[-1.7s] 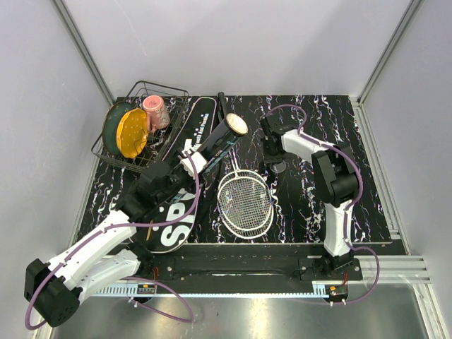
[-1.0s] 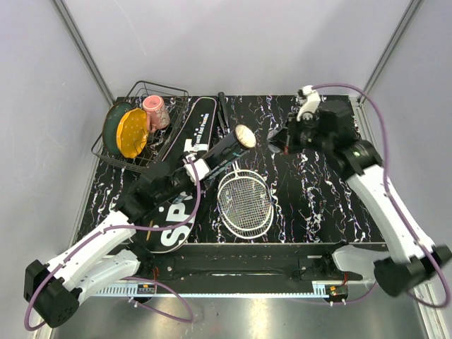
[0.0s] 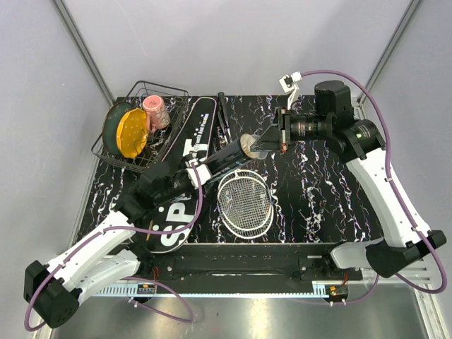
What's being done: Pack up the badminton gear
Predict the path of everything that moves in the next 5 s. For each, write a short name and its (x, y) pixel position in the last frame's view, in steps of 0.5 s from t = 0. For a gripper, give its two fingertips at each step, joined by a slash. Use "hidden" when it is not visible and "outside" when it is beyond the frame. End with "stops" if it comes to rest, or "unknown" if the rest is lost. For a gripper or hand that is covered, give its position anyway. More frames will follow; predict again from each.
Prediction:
black shuttlecock tube: (212, 169) (212, 170) (211, 172) (208, 175) (205, 176) (202, 179) (200, 183) (206, 175) (215, 154) (231, 139) (227, 137)
clear round tube lid: (258, 148) (254, 148) (250, 151) (247, 153) (243, 151) (240, 156) (238, 162) (247, 151) (248, 112) (253, 77) (241, 71)
left gripper: (202, 164)/(212, 179) (202, 165)/(212, 180) (201, 167)/(211, 182) (198, 170)/(209, 185) (196, 171)/(207, 186) (194, 174)/(205, 189) (193, 177)/(204, 192) (197, 172)/(207, 187) (203, 157)/(217, 169) (225, 149)/(239, 159) (224, 145)/(238, 153)
right gripper: (251, 149)/(253, 146) (248, 149)/(249, 146) (244, 151)/(246, 148) (241, 153)/(242, 150) (238, 151)/(239, 149) (234, 155)/(235, 153) (230, 160)/(231, 157) (245, 153)/(244, 147) (278, 164)/(258, 147) (254, 148)/(244, 135) (253, 147)/(239, 129)

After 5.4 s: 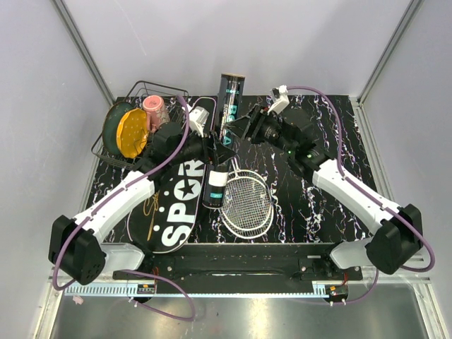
black shuttlecock tube: (223, 141) (223, 142) (233, 138) (287, 136) (332, 136) (333, 133) stops
clear round tube lid: (233, 76) (235, 78) (248, 77) hidden hidden hidden hidden hidden hidden hidden hidden
left gripper: (222, 145)/(236, 154) (222, 146)/(236, 155) (213, 140)/(228, 151) (199, 144)/(212, 141) (194, 153)/(205, 136) (204, 158)/(216, 145) (207, 162)/(220, 149) (207, 162)/(221, 149) (208, 163)/(221, 150) (207, 156)/(215, 145) (200, 156)/(208, 149)
right gripper: (237, 139)/(225, 126) (232, 142)/(219, 130) (238, 139)/(226, 127) (283, 133)/(286, 126) (321, 132)/(337, 130) (325, 126)/(341, 125) (322, 124)/(340, 122) (325, 114)/(341, 113) (328, 104)/(342, 104) (275, 133)/(273, 126) (246, 176)/(238, 169)

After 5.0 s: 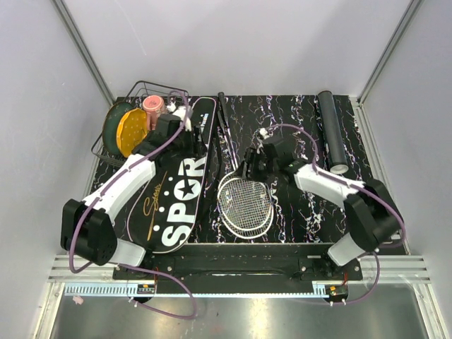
black SPORT racket bag: (177, 185) (177, 185) (177, 185) (177, 185) (177, 185) (182, 180) (185, 177) (186, 176) stops
left gripper: (199, 156)/(207, 149) (187, 148)/(194, 140) (203, 168)/(210, 163) (210, 178)/(217, 175) (210, 177)/(215, 176) (202, 167)/(206, 165) (198, 161)/(201, 160) stops
right gripper: (244, 179)/(235, 173) (221, 168)/(215, 163) (224, 172)/(218, 167) (224, 175)/(219, 171) (222, 176)/(218, 173) (217, 172)/(211, 168) (216, 171)/(209, 166) (218, 175)/(210, 168) (214, 145)/(205, 137) (213, 146)/(205, 138) (214, 144)/(209, 140)

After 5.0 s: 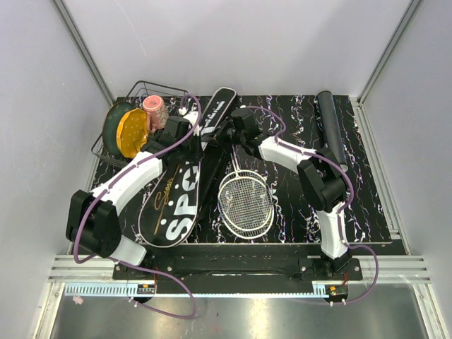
black SPORT racket bag: (187, 174) (187, 175) (188, 164) (187, 160) (184, 160) (182, 161) (182, 161) (182, 162) (185, 165) (190, 164) (193, 160)
white badminton racket: (238, 172) (238, 172) (238, 172) (238, 172) (238, 172) (238, 172) (240, 170) (244, 168) (256, 162) (258, 151) (263, 138)
left gripper: (198, 160)/(201, 159) (198, 164)/(201, 162) (190, 152)/(194, 151) (186, 147)/(189, 145) (183, 147)/(187, 145) (180, 147)/(184, 145) (180, 147)/(184, 145) (181, 147)/(184, 146) (188, 152)/(191, 150) (195, 158)/(198, 157) (200, 159)/(203, 157)
right gripper: (214, 144)/(209, 140) (214, 143)/(209, 138) (234, 137)/(225, 131) (241, 139)/(232, 134) (239, 148)/(231, 144) (237, 157)/(230, 154) (240, 153)/(235, 153) (247, 148)/(244, 147) (273, 138)/(269, 137) (278, 136)/(275, 134) (276, 130)/(273, 128)

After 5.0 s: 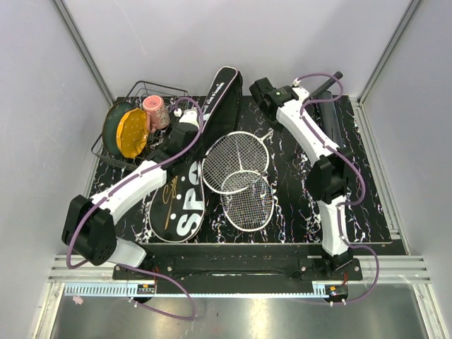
black SPORT racket bag: (193, 160) (198, 158) (197, 164) (205, 171) (204, 170) (207, 171) (208, 170) (209, 169) (209, 169) (209, 171) (210, 176)
white badminton racket: (264, 138) (249, 136) (235, 157) (225, 162) (219, 168) (223, 173) (225, 173) (226, 173) (226, 173) (222, 170) (219, 169)
left gripper: (200, 159)/(203, 157) (203, 159)/(206, 157) (208, 161)/(210, 160) (213, 164)/(216, 162) (212, 163)/(215, 162) (213, 162)/(216, 161) (214, 162)/(217, 161) (215, 162)/(218, 160) (216, 162)/(219, 161) (218, 164)/(221, 163) (222, 167)/(225, 166)
right gripper: (277, 130)/(274, 128) (254, 131)/(252, 129) (245, 149)/(242, 146) (234, 157)/(231, 154) (231, 160)/(228, 156) (242, 168)/(237, 161) (269, 158)/(264, 149) (279, 152)/(274, 144) (275, 150)/(271, 144) (270, 144)/(266, 139) (264, 135)/(261, 131)

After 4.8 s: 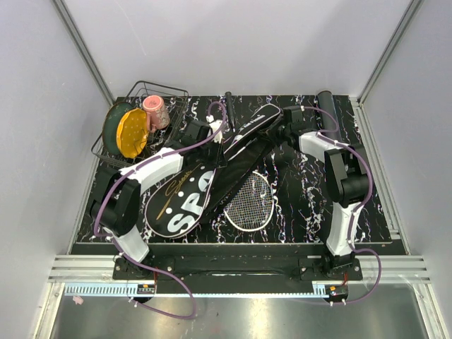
black SPORT racket bag: (208, 174) (212, 178) (209, 176) (201, 164) (195, 150) (191, 137) (189, 133) (189, 140) (195, 154) (202, 166) (205, 169)
white badminton racket: (218, 167) (222, 170) (217, 170) (202, 163) (191, 153) (186, 143) (183, 141) (184, 146) (193, 157) (202, 165) (206, 168)
white badminton racket: (242, 169) (242, 169) (242, 169) (242, 169) (242, 169) (242, 169) (243, 169) (245, 172) (256, 175) (267, 168) (272, 156)
left gripper: (220, 167)/(223, 165) (224, 168)/(227, 167) (217, 163)/(220, 162) (199, 151)/(202, 149) (184, 141)/(187, 138) (176, 133)/(179, 131) (172, 131)/(175, 128) (174, 135)/(177, 132) (187, 143)/(190, 141) (201, 152)/(204, 150) (210, 158)/(213, 156)
right gripper: (266, 137)/(262, 132) (262, 133)/(259, 128) (263, 138)/(256, 128) (268, 150)/(259, 143) (261, 150)/(254, 149) (247, 143)/(240, 142) (240, 140)/(235, 140) (244, 143)/(240, 143) (270, 142)/(267, 141) (295, 135)/(292, 133) (304, 128)/(301, 125)

